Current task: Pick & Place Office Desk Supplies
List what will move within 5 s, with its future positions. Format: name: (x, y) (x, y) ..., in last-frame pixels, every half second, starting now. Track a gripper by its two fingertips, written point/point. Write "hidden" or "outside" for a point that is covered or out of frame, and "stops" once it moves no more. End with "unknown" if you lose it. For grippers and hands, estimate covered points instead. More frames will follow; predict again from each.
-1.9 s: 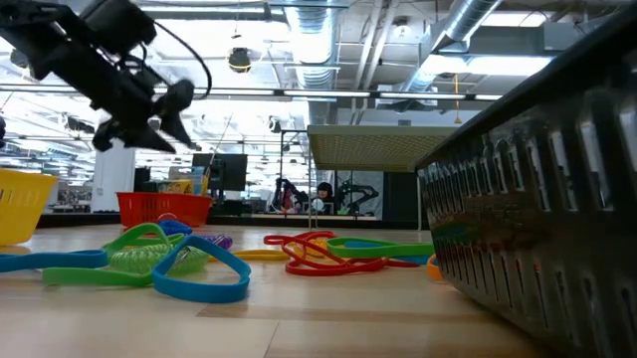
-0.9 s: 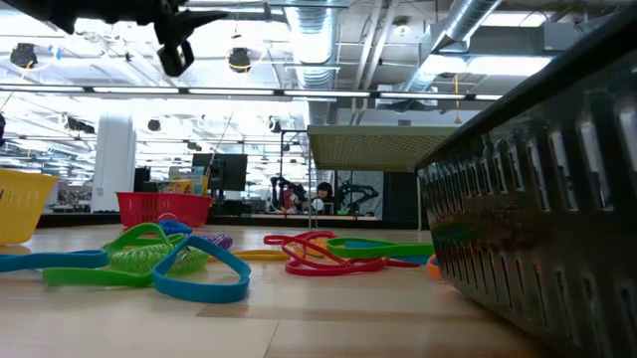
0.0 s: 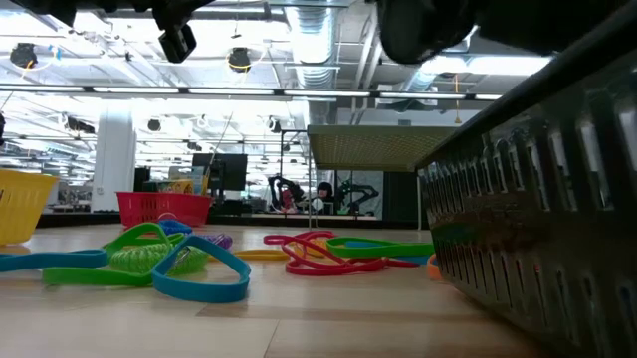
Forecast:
robot's right gripper: outside outside outside outside outside outside outside outside outside (599, 60)/(599, 60) outside

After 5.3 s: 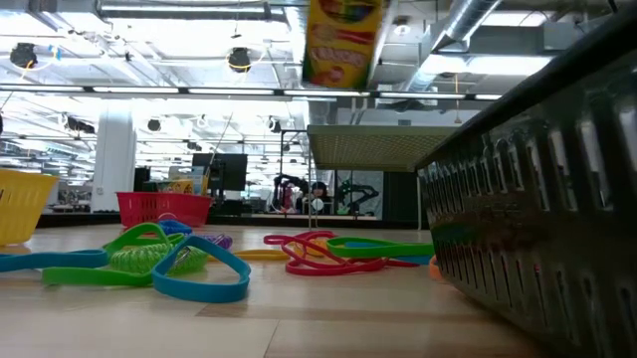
yellow and green crayon box: (345, 34) (331, 22) (316, 11) (311, 6) (311, 5) (311, 2) (277, 11) (189, 38) (161, 85) (142, 132) (163, 148)
robot's left gripper: outside outside outside outside outside outside outside (196, 3)/(196, 3) (168, 54)/(168, 54) (155, 100)/(155, 100) (172, 115)/(172, 115)

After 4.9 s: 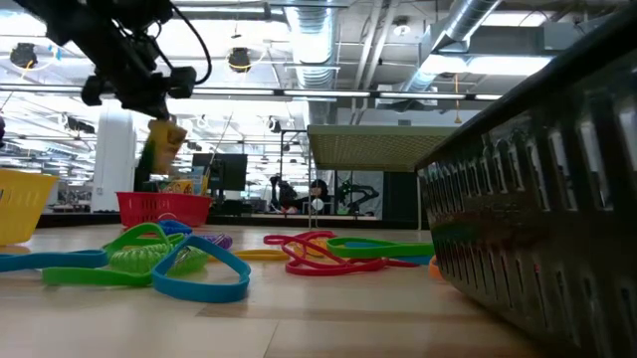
yellow and green crayon box: (161, 147) (171, 153) (164, 167) (162, 173) (159, 181) stops
robot's left gripper: (167, 115)/(167, 115) (173, 121)/(173, 121) (167, 138)/(167, 138) (167, 144)/(167, 144) (170, 155)/(175, 154) (188, 100)/(205, 87) (226, 7)/outside outside outside outside outside
robot's right gripper: outside outside outside outside outside outside outside outside/(505, 10) outside (621, 18)/outside (581, 68)/(587, 91)

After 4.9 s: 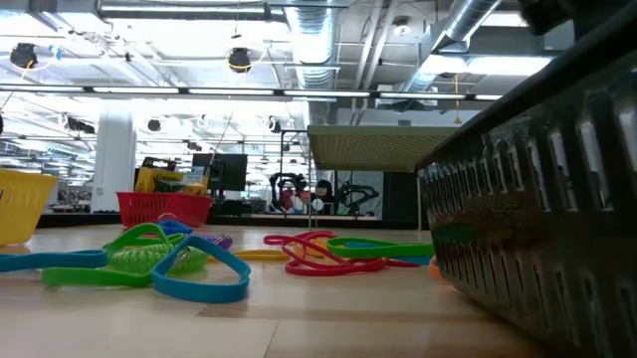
robot's right gripper: (584, 59)/(598, 80) outside outside/(629, 173) outside outside/(635, 245) outside outside outside outside outside outside

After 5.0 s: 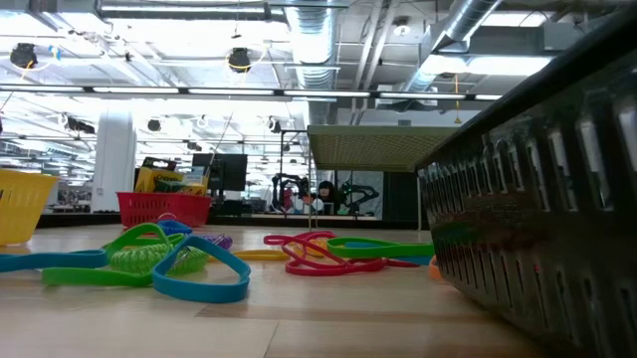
robot's left gripper: outside outside outside outside outside (163, 37)/(170, 21) (144, 157)/(162, 148) (187, 202)/(208, 196) (192, 204)/(210, 198) (174, 224)/(192, 220) (174, 234)/(190, 231)
robot's right gripper: outside outside (624, 102)/(623, 103) outside/(606, 115) outside/(420, 21) outside outside outside outside outside outside

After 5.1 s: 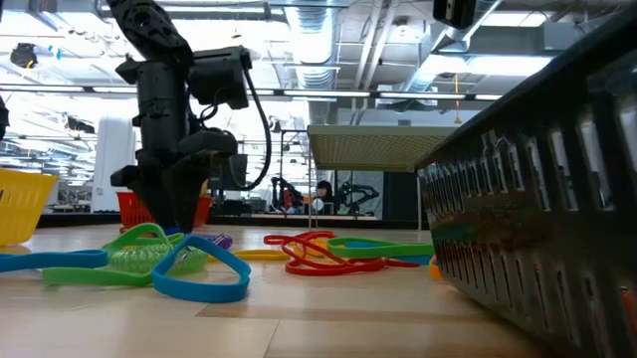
blue spiral coil keychain: (173, 231) (174, 223) (255, 16) hidden hidden hidden hidden (492, 3) (481, 1) (471, 24) (464, 46)
robot's left gripper: (173, 236)/(188, 233) (186, 221)/(188, 220) outside outside outside outside outside outside outside outside (493, 7)/outside

